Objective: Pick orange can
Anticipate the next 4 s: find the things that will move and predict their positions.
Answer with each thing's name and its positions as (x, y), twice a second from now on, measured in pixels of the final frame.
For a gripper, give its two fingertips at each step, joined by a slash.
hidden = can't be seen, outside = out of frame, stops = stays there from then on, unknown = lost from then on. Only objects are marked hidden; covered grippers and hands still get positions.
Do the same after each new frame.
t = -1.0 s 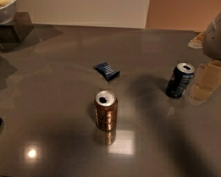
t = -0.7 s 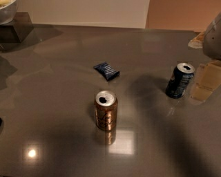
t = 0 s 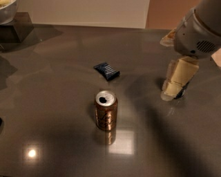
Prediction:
orange can: (106, 111) (106, 111) (106, 111) (106, 111) (106, 111) (106, 111) (107, 110) (113, 100) (119, 86)
robot gripper: (162, 43)/(166, 98) (137, 51)/(146, 108) (121, 63)/(133, 121) (111, 73)/(123, 128) (106, 81)/(115, 125) (102, 90)/(108, 122) (100, 91)/(105, 118) (105, 80)/(113, 108) (110, 66)/(122, 94)

